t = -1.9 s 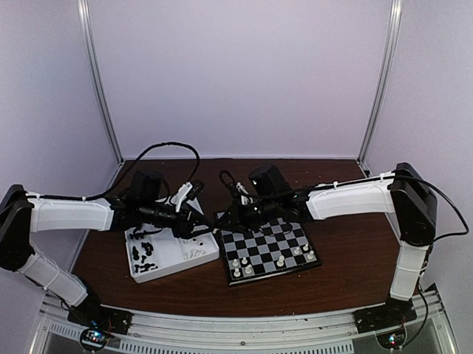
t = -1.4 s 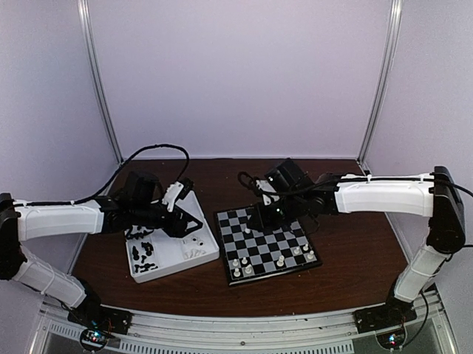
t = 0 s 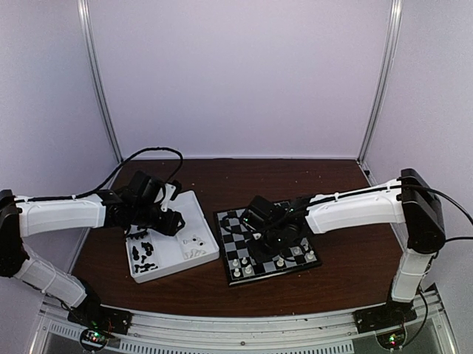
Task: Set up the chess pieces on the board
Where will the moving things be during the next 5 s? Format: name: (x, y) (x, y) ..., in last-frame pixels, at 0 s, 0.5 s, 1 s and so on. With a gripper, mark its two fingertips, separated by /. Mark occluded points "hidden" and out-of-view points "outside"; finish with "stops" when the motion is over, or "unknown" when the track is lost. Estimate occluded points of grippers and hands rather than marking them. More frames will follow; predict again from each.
left gripper: (185, 222)/(183, 226) (185, 224)/(183, 229) (185, 224)/(183, 229) (184, 224)/(181, 229) (183, 224)/(178, 229) (183, 226)/(177, 231) (186, 231)/(180, 235) (189, 236)/(184, 239) (192, 240)/(187, 243) (191, 242)/(185, 245) (188, 241)/(182, 243)
right gripper: (255, 260)/(259, 262) (254, 260)/(259, 262) (253, 260)/(259, 262) (254, 256)/(260, 259) (255, 248)/(262, 252) (257, 244)/(264, 248) (258, 244)/(265, 248) stops

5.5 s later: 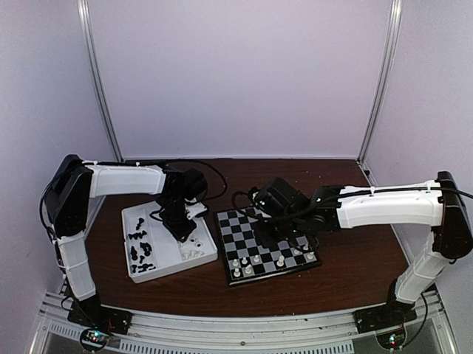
left gripper: (186, 240)/(181, 243) (188, 242)/(183, 245) (190, 244)/(185, 247) (190, 238)/(186, 240) (188, 237)/(184, 239) (184, 236)/(180, 238) (182, 235)/(178, 236) (187, 230)/(184, 232) (212, 229)/(209, 232) (238, 229)/(235, 232) (245, 227)/(242, 231)
right gripper: (261, 244)/(268, 248) (262, 245)/(268, 249) (262, 246)/(269, 250) (262, 246)/(269, 250) (262, 246)/(269, 250) (263, 245)/(269, 249) (264, 244)/(270, 248) (264, 244)/(271, 248) (268, 241)/(275, 245) (272, 238)/(279, 243) (284, 234)/(291, 239)

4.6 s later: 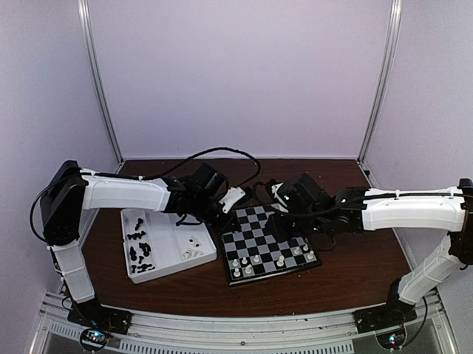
white pawn: hidden hidden (239, 238) (236, 238) (238, 237) (239, 237) (240, 238) (247, 241) (262, 250) (269, 251) (268, 256)
left gripper: (241, 229)/(238, 232) (245, 227)/(242, 231) (242, 236)/(239, 240) (240, 237)/(237, 240) (241, 234)/(235, 239) (241, 234)/(235, 239) (241, 235)/(238, 239) (248, 238)/(245, 242) (263, 247)/(259, 250) (271, 248)/(267, 251) (270, 253)/(265, 256)
right gripper: (273, 237)/(279, 243) (286, 234)/(293, 239) (285, 235)/(292, 239) (282, 236)/(288, 241) (279, 238)/(286, 243) (279, 238)/(285, 243) (279, 238)/(286, 243) (283, 238)/(290, 242) (294, 236)/(300, 241) (306, 231)/(311, 237) (308, 231)/(313, 237)

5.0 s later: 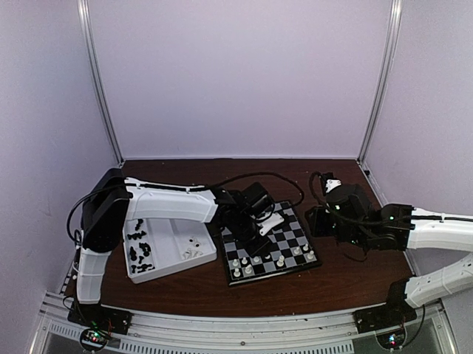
white pawn: (192, 239) (192, 239) (192, 239) (192, 239) (192, 239) (192, 239) hidden hidden hidden (223, 221) (228, 218)
left gripper: (270, 253)/(265, 257) (270, 247)/(265, 251) (270, 241)/(264, 245) (233, 234)/(227, 238) (195, 229)/(188, 233) (196, 235)/(191, 240) (197, 238)/(193, 242) (206, 233)/(203, 237) (215, 228)/(213, 232) (224, 223)/(223, 227) (230, 221)/(229, 225)
right gripper: (308, 231)/(313, 237) (307, 232)/(312, 238) (306, 233)/(311, 239) (300, 237)/(306, 243) (293, 241)/(300, 247) (293, 241)/(300, 247) (291, 240)/(297, 246) (272, 232)/(278, 238) (254, 224)/(259, 230) (237, 217)/(241, 223) (229, 215)/(233, 221)

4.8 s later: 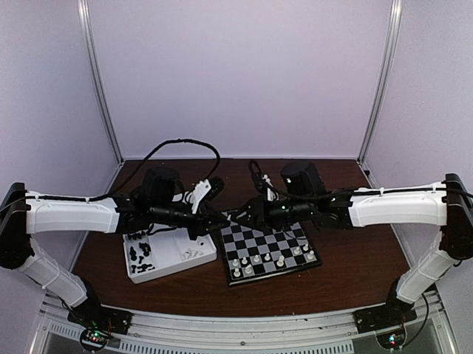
white pawn: (228, 218) hidden (232, 223) hidden (258, 230) (286, 237) hidden hidden hidden hidden hidden
left gripper: (230, 221)/(228, 224) (231, 223)/(230, 226) (233, 225)/(231, 229) (233, 225)/(231, 229) (223, 221)/(226, 231) (202, 226)/(202, 231) (192, 227)/(189, 232) stops
right gripper: (231, 215)/(234, 221) (227, 215)/(231, 222) (228, 215)/(233, 222) (229, 221)/(231, 224) (257, 226)/(260, 230) (286, 239)/(290, 242) (287, 252)/(291, 255) stops

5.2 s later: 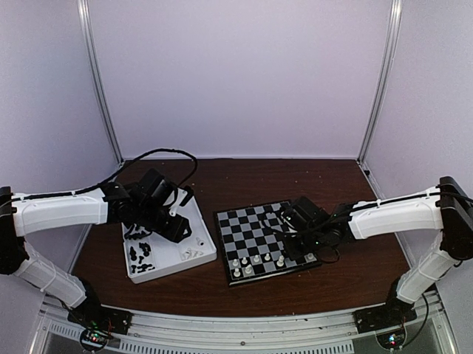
white pawn: (200, 242) (200, 242) (200, 242) hidden hidden hidden hidden hidden (220, 223) (225, 226) (228, 227)
left gripper: (191, 231)/(188, 236) (192, 231)/(189, 236) (196, 235)/(191, 240) (199, 239)/(193, 244) (200, 241)/(194, 244) (202, 242)/(195, 244) (200, 240)/(194, 242) (195, 235)/(191, 239) (215, 229)/(213, 233) (226, 229)/(224, 233) (229, 231)/(227, 235)
right gripper: (285, 252)/(289, 255) (286, 250)/(291, 257) (292, 240)/(298, 246) (296, 232)/(303, 238) (296, 231)/(303, 237) (297, 230)/(304, 236) (284, 225)/(291, 231) (261, 216)/(267, 222) (235, 215)/(239, 222) (224, 217)/(229, 224) (220, 220)/(227, 226)

